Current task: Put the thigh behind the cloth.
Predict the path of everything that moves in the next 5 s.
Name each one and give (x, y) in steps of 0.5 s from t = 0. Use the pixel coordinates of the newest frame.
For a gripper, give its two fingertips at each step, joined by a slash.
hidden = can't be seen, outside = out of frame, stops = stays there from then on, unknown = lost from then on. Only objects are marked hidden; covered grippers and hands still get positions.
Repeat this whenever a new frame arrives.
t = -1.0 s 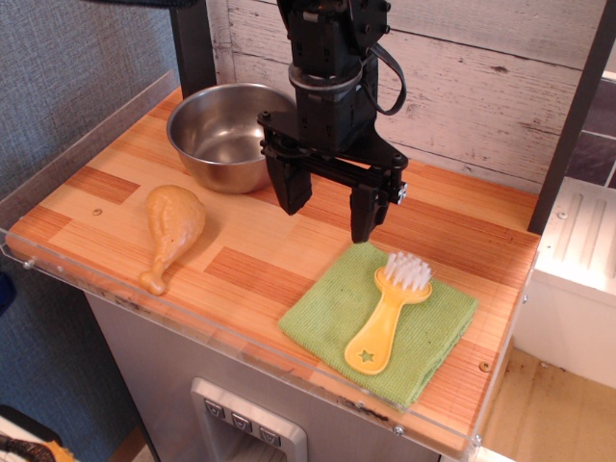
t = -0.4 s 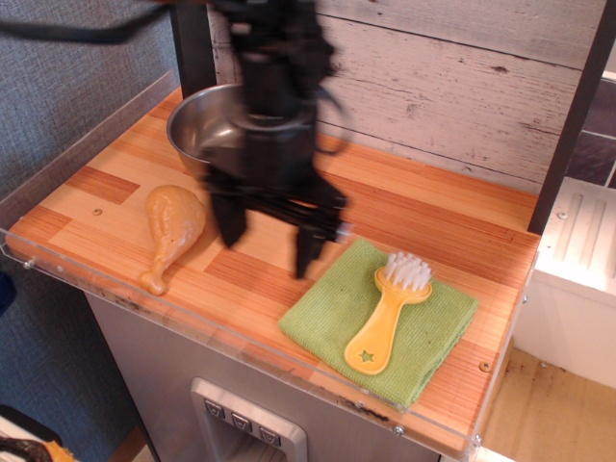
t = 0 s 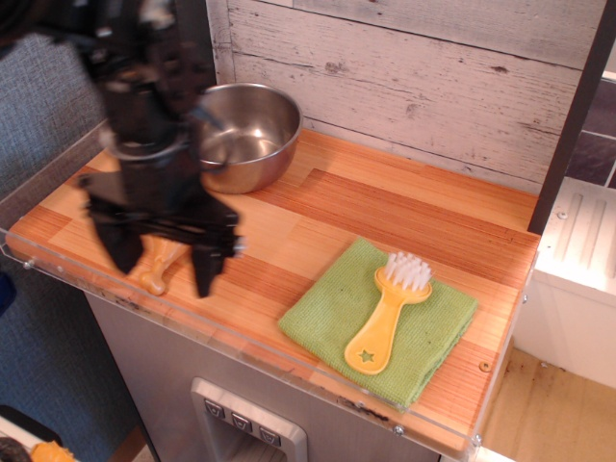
toy chicken drumstick: (172, 231) (172, 231) (171, 231) (186, 226) (258, 202) (330, 178) (402, 154) (441, 170) (463, 181) stops
black robot gripper: (125, 272)/(203, 296) (112, 276)/(181, 294) (124, 276)/(183, 293) (153, 275)/(198, 288) (229, 254)/(268, 264) (304, 233)/(338, 240) (380, 212)/(408, 217) (419, 226)/(447, 230) (434, 231)/(491, 243) (420, 193)/(492, 210) (366, 200)/(443, 222)

